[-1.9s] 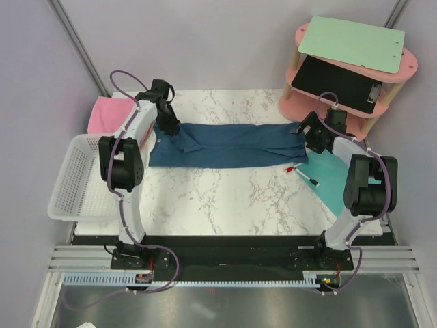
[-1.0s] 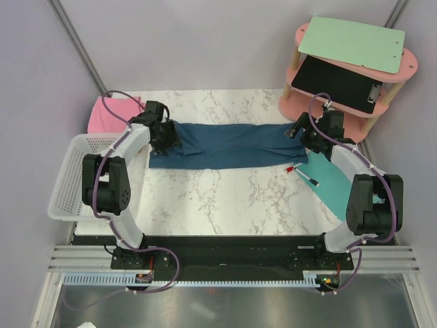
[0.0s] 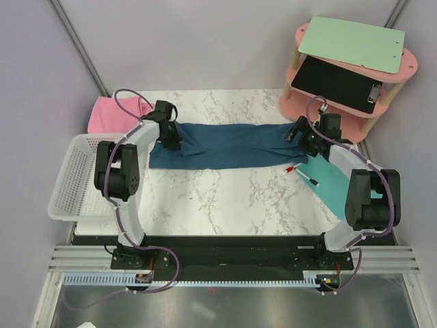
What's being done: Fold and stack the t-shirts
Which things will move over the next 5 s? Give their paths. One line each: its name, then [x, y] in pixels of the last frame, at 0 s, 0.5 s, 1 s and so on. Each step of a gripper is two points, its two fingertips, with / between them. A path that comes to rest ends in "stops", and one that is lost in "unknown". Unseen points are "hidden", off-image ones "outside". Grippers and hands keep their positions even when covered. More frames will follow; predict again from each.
robot's left gripper: [180, 148]/[180, 148] [179, 139]/[184, 137] [177, 152]/[191, 149] [180, 153]/[192, 150] [185, 143]/[185, 143] [182, 121]/[200, 119] [174, 143]/[191, 141] [180, 162]/[180, 162] stops
robot's right gripper: [283, 138]/[299, 148] [282, 141]/[298, 151] [282, 142]/[297, 152] [282, 144]/[297, 154] [282, 144]/[297, 154] [282, 144]/[297, 154] [267, 132]/[286, 137] [269, 145]/[270, 145] [274, 145]/[274, 145] [280, 150]/[280, 150] [264, 149]/[264, 149]

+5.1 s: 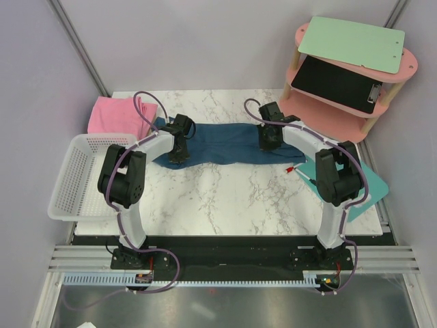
dark blue t-shirt: [226, 143] [226, 143] [227, 142] [227, 142] [225, 143] [233, 154] [237, 161] [242, 164] [240, 167] [238, 166] [236, 165]
marker with red cap: [296, 167] [296, 167] [296, 167] [296, 167] [296, 167] [286, 192] [278, 205] stops
marker with black cap: [307, 177] [307, 177] [307, 177] [307, 177] [307, 177] [309, 185] [310, 187] [310, 187] [310, 187] hidden hidden
robot's left gripper: [179, 162]/[179, 162] [179, 162]/[179, 162] [179, 162]/[179, 162] [179, 162]/[179, 162] [177, 161]/[177, 161] [178, 150]/[178, 150] [182, 136]/[182, 136] [198, 139]/[198, 139] [171, 159]/[191, 158] [175, 166]/[175, 166] [163, 179]/[163, 179]
robot's right gripper: [263, 151]/[263, 151] [267, 156]/[267, 156] [279, 149]/[279, 149] [289, 141]/[290, 141] [282, 148]/[282, 148] [272, 177]/[272, 177] [253, 195]/[253, 195] [236, 153]/[236, 153] [233, 151]/[233, 151] [230, 152]/[230, 152] [215, 129]/[215, 129]

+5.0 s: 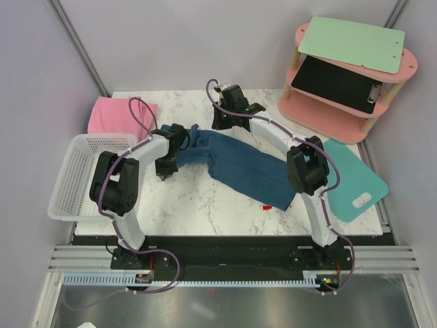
dark blue t-shirt: [236, 165] [233, 164] [229, 161] [228, 160] [239, 154] [254, 148] [248, 150] [240, 152] [233, 154] stops
marker with red cap: [276, 206] [276, 206] [276, 206] [276, 206] [276, 207] [276, 209] [268, 213] [247, 215] [225, 218] [221, 218] [221, 218]
marker with black cap: hidden hidden [310, 187] [310, 187] [311, 187] [316, 194] stops
robot's left gripper: [163, 179]/[163, 179] [160, 168]/[160, 168] [157, 153]/[157, 153] [172, 137]/[172, 137] [227, 166]/[227, 166] [254, 174]/[254, 174] [227, 170]/[227, 170] [203, 165]/[203, 165] [196, 176]/[196, 176] [185, 169]/[200, 162] [178, 177]/[195, 167]
robot's right gripper: [213, 127]/[213, 127] [199, 130]/[199, 130] [191, 129]/[192, 129] [189, 143]/[189, 143] [209, 128]/[209, 128] [226, 119]/[226, 119] [229, 118]/[229, 118] [229, 118]/[229, 118] [235, 121]/[242, 122] [225, 158]/[244, 150] [233, 216]/[246, 205]

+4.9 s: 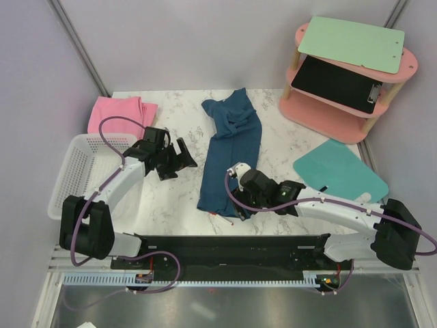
dark blue t-shirt: [231, 154] [231, 154] [231, 154] [231, 154] [231, 154] [231, 154] [231, 154] [231, 154] [231, 154] [232, 159] [230, 166]
marker with red cap: [221, 218] [221, 218] [220, 220] [218, 221] [230, 210] [286, 186] [299, 174] stops
robot's left gripper: [178, 175]/[196, 165] [177, 186]/[194, 175] [176, 188]/[192, 176] [174, 188]/[190, 177] [173, 189]/[190, 177] [173, 190]/[190, 178] [173, 190]/[190, 179] [178, 186]/[190, 179] [207, 186]/[207, 186] [213, 199]/[213, 199] [212, 216]/[212, 216]
robot's right gripper: [235, 212]/[249, 201] [226, 228]/[237, 217] [217, 223]/[221, 219] [218, 226]/[218, 226] [227, 213]/[227, 213] [285, 179]/[285, 179] [299, 173]/[299, 173] [282, 164]/[303, 170] [246, 138]/[265, 140] [236, 119]/[254, 121] [225, 103]/[241, 105]

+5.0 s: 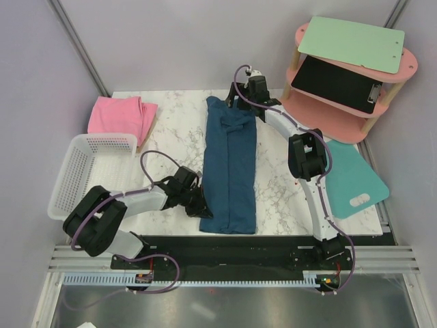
dark blue t-shirt: [230, 166] [229, 168] [228, 169] [229, 167] [229, 166] [229, 166] [229, 166] [231, 164] [233, 149] [234, 144] [234, 141]
robot's left gripper: [212, 216]/[212, 216] [210, 222]/[210, 222] [206, 219]/[215, 215] [203, 203]/[220, 198] [187, 223]/[204, 216] [191, 224]/[201, 220] [198, 225]/[198, 225] [203, 223]/[203, 223] [216, 182]/[216, 182] [212, 164]/[212, 164] [211, 154]/[211, 154]
robot's right gripper: [226, 103]/[242, 104] [228, 112]/[232, 112] [233, 104]/[240, 106] [243, 101]/[261, 104] [258, 202]/[271, 206] [247, 223]/[256, 226] [246, 232]/[246, 232] [249, 225]/[249, 225] [247, 186]/[247, 186] [255, 168]/[255, 168] [252, 155]/[252, 155]

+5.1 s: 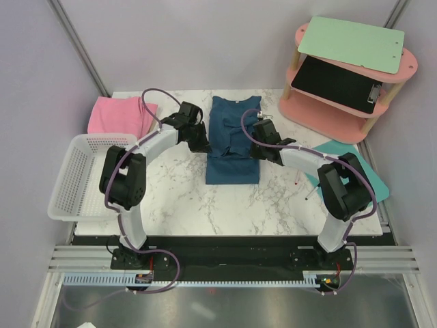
dark blue t-shirt: [234, 141] [234, 140] [234, 140] [234, 141] [233, 147] [233, 151] [233, 141] [233, 137] [235, 132] [241, 127] [241, 127]
robot's left gripper: [211, 151]/[211, 151] [195, 156]/[212, 150] [196, 180]/[206, 176] [209, 180]/[210, 179] [208, 187]/[208, 187] [206, 177]/[206, 177] [208, 144]/[208, 144] [212, 118]/[212, 118] [211, 107]/[212, 106] [201, 127]/[214, 118] [215, 142]/[227, 135]
robot's right gripper: [252, 153]/[252, 153] [250, 140]/[271, 144] [255, 173]/[269, 177] [253, 182]/[257, 183] [254, 186]/[254, 186] [256, 187]/[256, 187] [254, 150]/[254, 150] [255, 126]/[255, 126] [256, 111]/[256, 111] [250, 102]/[266, 109] [258, 110]/[276, 117]

